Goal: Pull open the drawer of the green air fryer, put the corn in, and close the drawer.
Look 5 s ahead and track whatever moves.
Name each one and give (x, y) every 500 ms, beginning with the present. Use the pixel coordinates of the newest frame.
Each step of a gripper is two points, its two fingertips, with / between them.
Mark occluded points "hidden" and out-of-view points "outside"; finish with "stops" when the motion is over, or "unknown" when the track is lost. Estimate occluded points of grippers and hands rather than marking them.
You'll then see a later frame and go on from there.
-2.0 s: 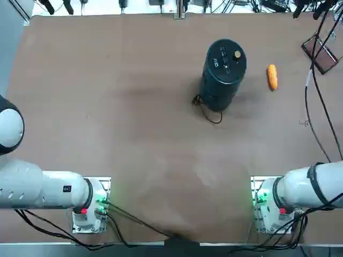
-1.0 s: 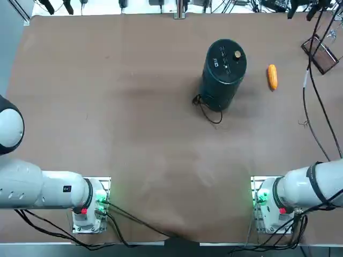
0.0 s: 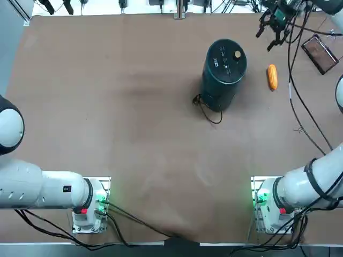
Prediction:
green air fryer drawer: (230, 86) (230, 86) (230, 86) (230, 86) (230, 86) (230, 86) (230, 86) (230, 86) (233, 85) (238, 83) (241, 82)
right gripper: (257, 36)/(269, 50) (252, 45)/(260, 60) (247, 54)/(252, 70) (244, 58)/(248, 75) (242, 61)/(246, 77) (241, 64)/(244, 78) (242, 68)/(245, 75) (243, 69)/(245, 74) (245, 68)/(247, 73) (249, 66)/(252, 72) (251, 64)/(256, 72)

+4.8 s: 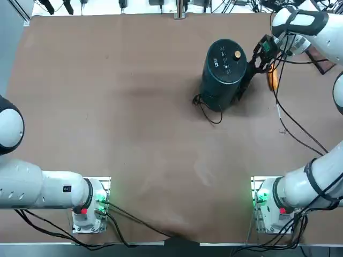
yellow corn cob: (273, 77) (273, 77) (273, 77) (273, 77) (273, 77) (273, 77) (273, 77) (272, 74) (272, 67) (271, 60) (264, 61)
right gripper: (251, 65)/(254, 71) (251, 62)/(257, 73) (252, 58)/(261, 73) (259, 56)/(267, 70) (270, 59)/(282, 68) (271, 66)/(284, 70) (269, 71)/(282, 74) (268, 71)/(279, 72) (267, 65)/(278, 65) (266, 59)/(276, 58) (259, 57)/(268, 59)

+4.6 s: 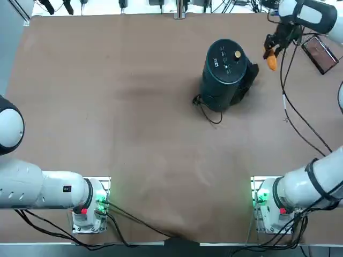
yellow corn cob: (271, 58) (262, 62) (253, 65) (248, 66) hidden hidden hidden hidden hidden hidden hidden
right gripper: (265, 57)/(275, 56) (257, 58)/(266, 59) (248, 58)/(257, 63) (245, 57)/(254, 64) (247, 56)/(259, 63) (256, 53)/(268, 64) (257, 56)/(266, 69) (256, 58)/(263, 73) (255, 60)/(261, 75) (254, 62)/(259, 75) (254, 63)/(258, 73)

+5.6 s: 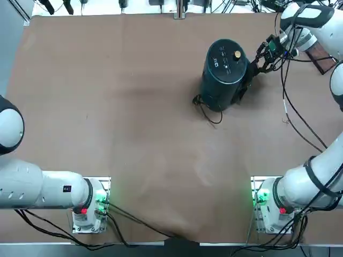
green air fryer drawer: (241, 82) (239, 83) (236, 84) (233, 85) stops
right gripper: (254, 64)/(256, 71) (251, 64)/(254, 70) (247, 65)/(250, 71) (244, 66)/(246, 73) (242, 67)/(245, 75) (242, 67)/(245, 75) (242, 63)/(246, 73) (245, 53)/(251, 66) (249, 42)/(258, 58) (262, 29)/(273, 43) (273, 21)/(288, 31)

